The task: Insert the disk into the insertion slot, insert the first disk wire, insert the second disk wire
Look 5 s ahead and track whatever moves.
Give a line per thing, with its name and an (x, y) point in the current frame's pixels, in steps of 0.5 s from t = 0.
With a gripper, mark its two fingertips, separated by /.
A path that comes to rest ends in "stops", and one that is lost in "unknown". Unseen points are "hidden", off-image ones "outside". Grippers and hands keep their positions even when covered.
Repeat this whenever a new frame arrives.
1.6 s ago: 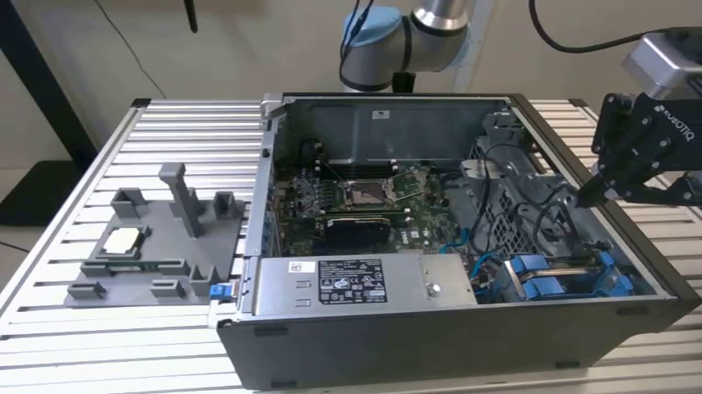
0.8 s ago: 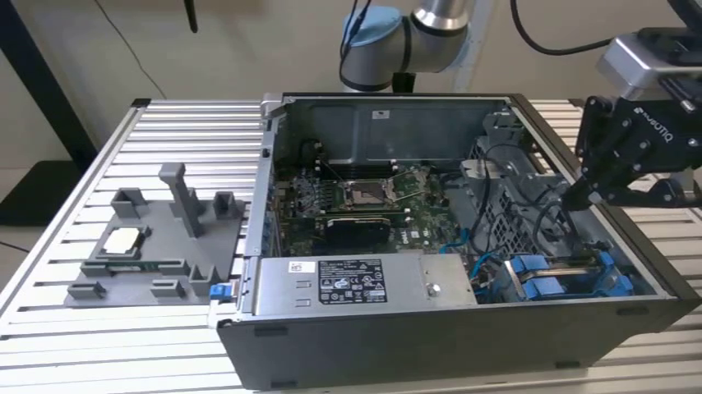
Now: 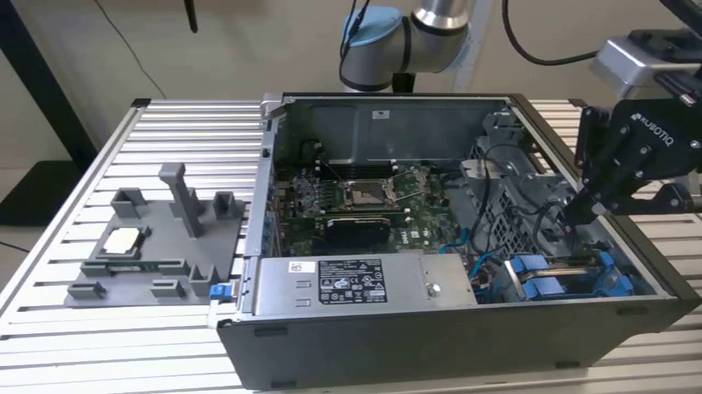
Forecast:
gripper: (576, 214)/(579, 219) (577, 217)/(581, 221) (577, 217)/(581, 222) (577, 219)/(581, 224) (577, 222)/(580, 226) (577, 225)/(580, 230) (577, 228)/(580, 233) (577, 228)/(580, 233) (576, 230)/(579, 235) (572, 234)/(576, 239) (569, 238)/(573, 242)

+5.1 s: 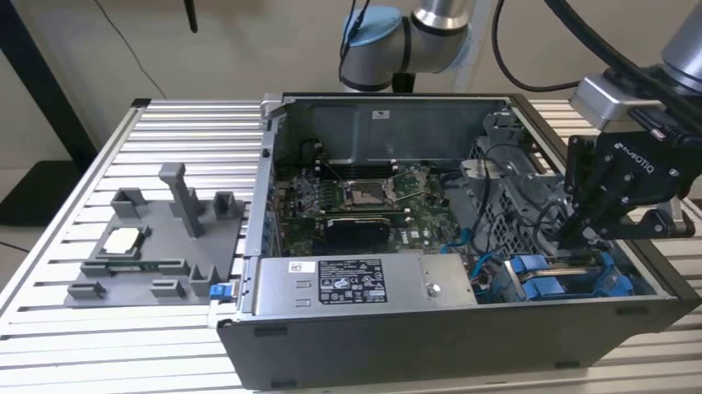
gripper: (569, 238)/(572, 243) (569, 239)/(572, 243) (568, 240)/(571, 245) (566, 240)/(569, 245) (567, 243)/(570, 248) (569, 247)/(572, 252) (569, 248)/(572, 253) (570, 249)/(573, 254) (571, 250)/(574, 255) stops

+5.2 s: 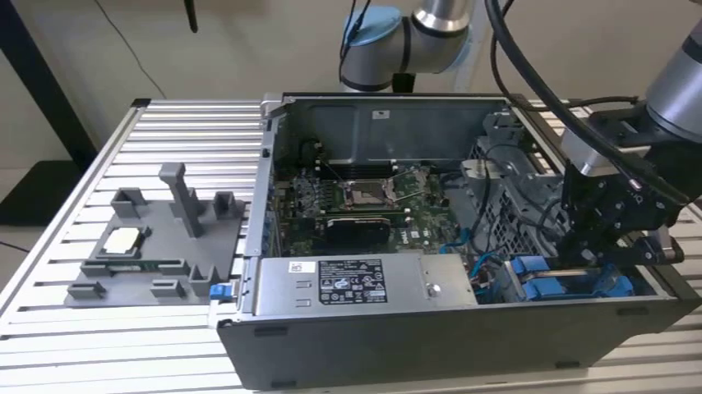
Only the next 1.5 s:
gripper: (568, 251)/(575, 260) (575, 240)/(583, 251) (580, 234)/(587, 245) (582, 231)/(590, 242)

